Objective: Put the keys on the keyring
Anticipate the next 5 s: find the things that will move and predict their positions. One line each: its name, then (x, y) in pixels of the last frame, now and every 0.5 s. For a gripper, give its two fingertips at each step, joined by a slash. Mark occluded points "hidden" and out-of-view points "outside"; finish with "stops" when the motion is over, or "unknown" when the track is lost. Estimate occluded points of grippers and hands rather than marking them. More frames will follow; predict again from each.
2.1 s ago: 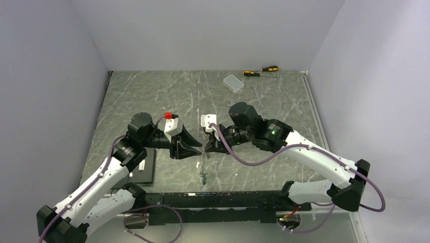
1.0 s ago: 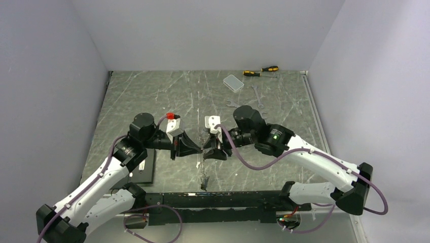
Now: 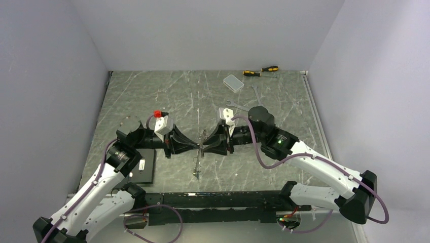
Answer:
large metal keyring with keys: (200, 154) (200, 155) (198, 153) (195, 151) (193, 149) (194, 147) (195, 149) (194, 148) (194, 147) (194, 146) (198, 148)
robot's left gripper: (198, 146)/(198, 146) (198, 145)/(198, 145) (197, 144)/(197, 144) (195, 140)/(195, 140) (194, 139)/(194, 139) (193, 139)/(193, 139) (193, 138)/(193, 138) (193, 137)/(193, 137) (193, 136)/(193, 136) (192, 135)/(192, 135) (191, 132)/(192, 143)
robot's right gripper: (203, 150)/(203, 143) (201, 147)/(201, 146) (198, 147)/(198, 147) (198, 148)/(198, 144) (195, 146)/(195, 142) (202, 145)/(202, 137) (197, 142)/(197, 137) (195, 142)/(195, 137) (193, 139)/(194, 137) (193, 137)/(193, 137) (199, 139)/(199, 139)

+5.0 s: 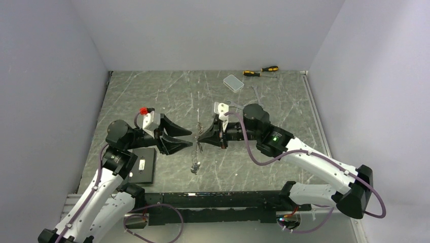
large metal keyring with keys: (198, 148) (210, 149) (210, 156) (207, 160) (205, 162) (202, 163) (200, 162) (200, 160) stops
robot's left gripper: (191, 132)/(192, 142) (192, 134)/(192, 143) (199, 142)/(200, 152) (201, 143)/(201, 153) (204, 147)/(203, 154) (204, 147)/(204, 153) (204, 148)/(204, 151) (201, 148)/(201, 148) stops
robot's right gripper: (198, 139)/(198, 139) (212, 141)/(212, 141) (214, 147)/(214, 147) (211, 151)/(211, 151) (207, 152)/(207, 152) (206, 152)/(206, 152) (205, 152)/(205, 152) (203, 154)/(204, 145) (211, 155)/(212, 141) (204, 150)/(203, 142) (203, 151)/(203, 147)

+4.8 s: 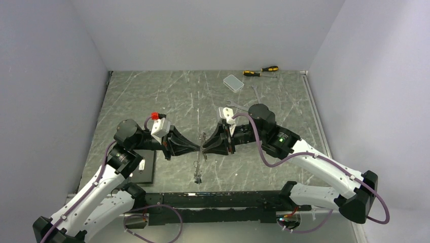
robot's left gripper: (199, 148)/(199, 148) (199, 148)/(199, 148) (199, 148)/(199, 148) (199, 148)/(199, 148) (198, 148)/(198, 148) (197, 145)/(197, 145) (198, 140)/(198, 140) (199, 138)/(199, 138) stops
robot's right gripper: (203, 151)/(203, 146) (203, 152)/(202, 148) (202, 151)/(202, 150) (200, 153)/(200, 152) (197, 153)/(197, 152) (202, 154)/(200, 146) (203, 148)/(203, 140) (200, 141)/(200, 137) stops

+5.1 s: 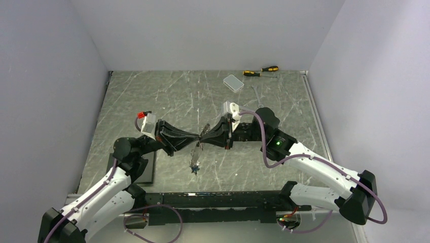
large metal keyring with keys: (199, 148) (206, 157) (213, 150) (214, 158) (212, 160) (209, 158) (209, 153) (208, 154) stops
robot's left gripper: (198, 136)/(198, 136) (194, 130)/(196, 142) (201, 137)/(201, 147) (208, 138)/(208, 146) (212, 140)/(212, 146) (213, 142)/(213, 146) (212, 143)/(212, 143) stops
robot's right gripper: (199, 139)/(199, 139) (208, 147)/(208, 147) (217, 143)/(217, 143) (217, 146)/(217, 146) (215, 147)/(215, 147) (214, 146)/(214, 146) (214, 145)/(214, 145) (215, 151)/(216, 143) (212, 147)/(213, 145) stops

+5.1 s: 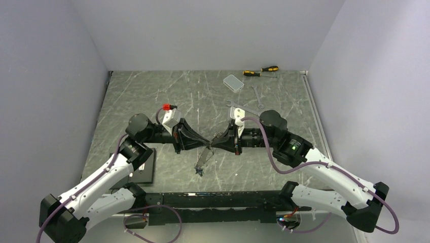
large metal keyring with keys: (206, 154) (204, 150) (202, 146) (198, 144) (193, 140) (197, 143) (199, 143) (197, 142) (196, 141) (195, 139) (199, 143)
robot's left gripper: (209, 143)/(209, 143) (208, 140)/(208, 140) (206, 135)/(206, 135) (205, 131)/(205, 131) (197, 125)/(197, 125) (200, 125)/(200, 125) (200, 126)/(200, 126) (199, 123)/(199, 123) (199, 122)/(199, 122) (199, 120)/(199, 120) (195, 119)/(199, 130)
robot's right gripper: (211, 144)/(211, 144) (209, 141)/(209, 141) (204, 139)/(204, 139) (200, 136)/(200, 136) (194, 133)/(194, 127) (206, 144)/(207, 133) (203, 134)/(205, 126) (196, 134)/(198, 127) (196, 128)/(197, 126) (196, 125)/(196, 125) (200, 128)/(200, 128)

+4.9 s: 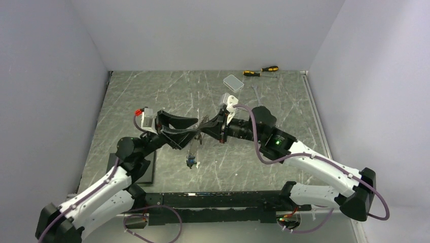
large metal keyring with keys: (197, 142) (214, 150) (210, 151) (210, 159) (208, 161) (204, 158) stops
robot's left gripper: (197, 119)/(200, 129) (196, 124)/(198, 135) (202, 142)/(202, 153) (207, 143)/(205, 153) (208, 144)/(208, 150) (207, 147)/(207, 147) stops
robot's right gripper: (198, 127)/(198, 127) (212, 139)/(212, 139) (214, 146)/(214, 146) (212, 147)/(212, 147) (209, 146)/(209, 146) (210, 155)/(210, 145) (210, 150)/(211, 145) (208, 149)/(208, 145) (209, 152)/(210, 146) (209, 147)/(209, 144) (208, 148)/(208, 147)

